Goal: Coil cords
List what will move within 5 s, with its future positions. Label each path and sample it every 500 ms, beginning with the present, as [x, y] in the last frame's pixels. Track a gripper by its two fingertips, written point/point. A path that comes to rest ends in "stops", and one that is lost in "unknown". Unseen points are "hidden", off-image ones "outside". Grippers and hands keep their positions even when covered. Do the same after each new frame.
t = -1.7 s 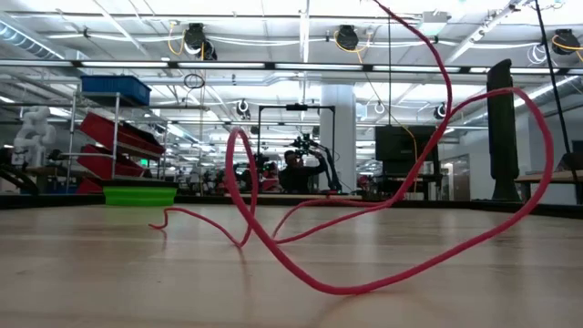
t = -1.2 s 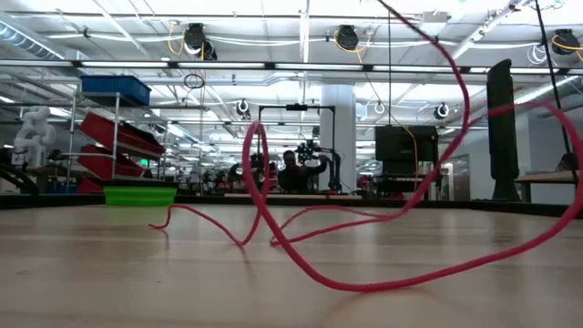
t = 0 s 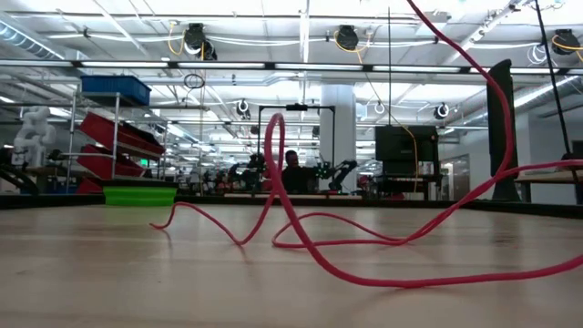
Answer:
red cord: [401, 200] [399, 200] [398, 200] [396, 199] [394, 198] [392, 196] [392, 196] [392, 196] [392, 196] [390, 195] [360, 178]

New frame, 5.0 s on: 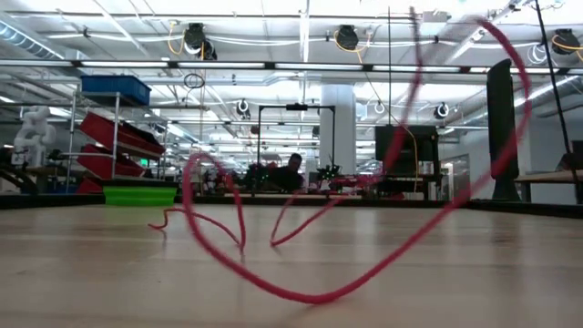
red cord: [360, 178] [337, 174] [314, 171] [295, 169] [306, 158] [344, 137] [375, 117] [407, 130] [422, 142] [417, 148] [411, 154]

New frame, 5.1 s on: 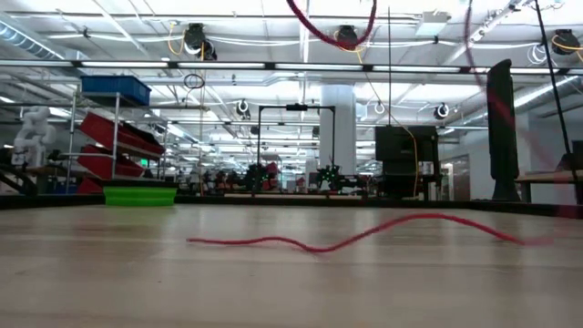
red cord: [410, 155] [433, 178] [446, 193] [440, 212] [436, 204] [433, 191] [429, 178] [399, 144] [392, 137] [296, 132] [314, 137]

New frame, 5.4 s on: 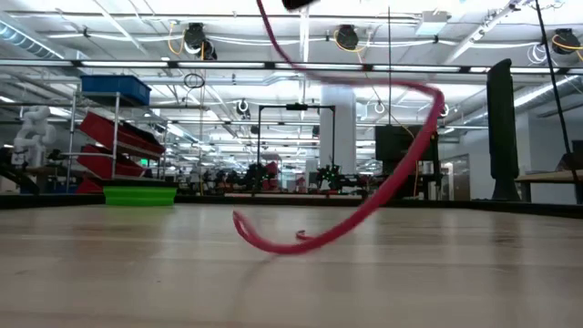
red cord: [346, 146] [410, 182] [413, 190] [416, 198] [389, 193] [325, 163] [314, 159] [310, 157] [310, 157] [311, 157] [314, 161]
black robot gripper: outside [329, 97]/[335, 103] [383, 78]/[389, 82] [438, 58]/[443, 62] [481, 42]/[486, 46] outside outside outside outside outside outside

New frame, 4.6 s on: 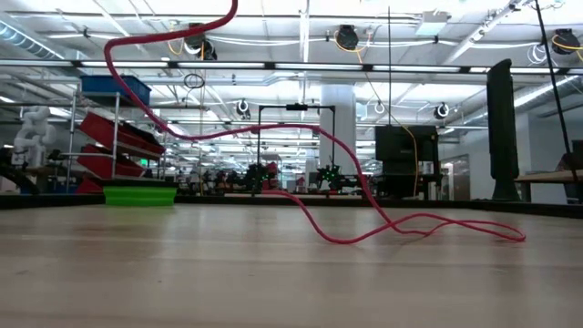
red cord: [312, 157] [314, 162] [392, 170] [436, 177] [441, 178] [453, 178] [458, 183] [457, 185] [446, 180] [443, 178] [428, 173]

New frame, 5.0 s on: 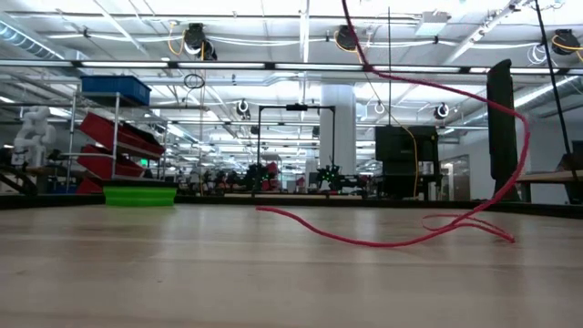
red cord: [428, 173] [408, 168] [390, 164] [390, 163] [394, 164] [403, 164] [398, 162] [392, 159] [390, 160] [387, 161] [384, 161]

